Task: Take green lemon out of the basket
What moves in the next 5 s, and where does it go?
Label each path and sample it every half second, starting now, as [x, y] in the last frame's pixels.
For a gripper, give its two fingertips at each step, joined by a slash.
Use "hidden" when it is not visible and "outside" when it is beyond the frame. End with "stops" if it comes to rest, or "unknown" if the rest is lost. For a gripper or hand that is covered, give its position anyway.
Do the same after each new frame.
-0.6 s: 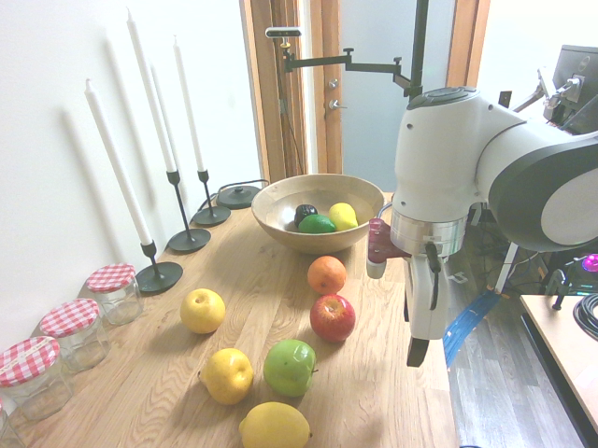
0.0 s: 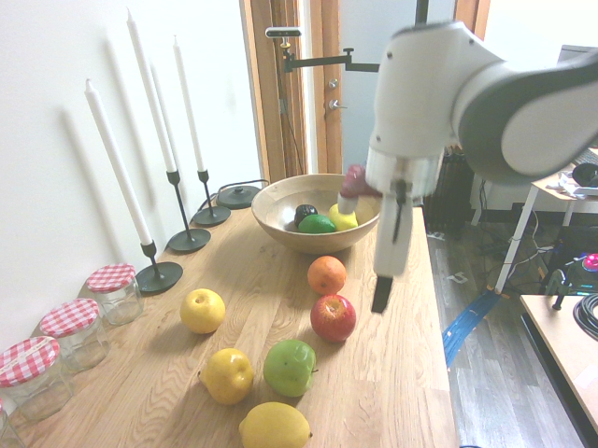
green lemon: [317, 228] [317, 228] [317, 228] [317, 228] [317, 228] [317, 229] [316, 228] [311, 216] [283, 181] [271, 216] [286, 258]
gripper: [381, 272]/[378, 306] [369, 187]/[363, 208] [342, 182]/[333, 198] [311, 196]/[299, 211] [320, 210]/[308, 225] [322, 224]/[311, 240] [323, 227]/[311, 243] [318, 224]/[310, 234] [293, 166]/[284, 175] [270, 217]/[261, 235] [302, 258]/[293, 277]

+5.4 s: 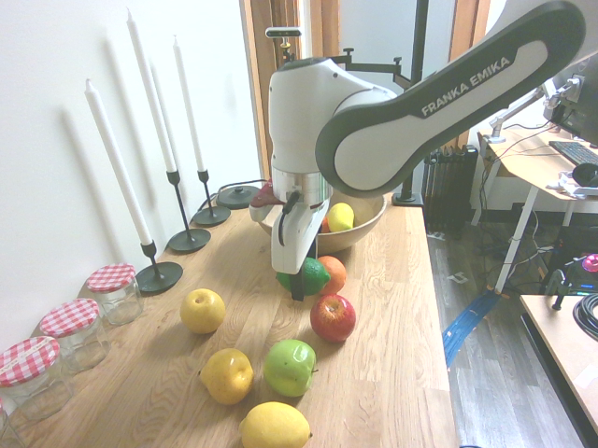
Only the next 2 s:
green lemon: [303, 276] [296, 290] [276, 295] [262, 295] [264, 299]
gripper: [308, 272]/[300, 292] [307, 286]/[299, 305] [276, 291]/[266, 310] [268, 287]/[257, 306] unknown

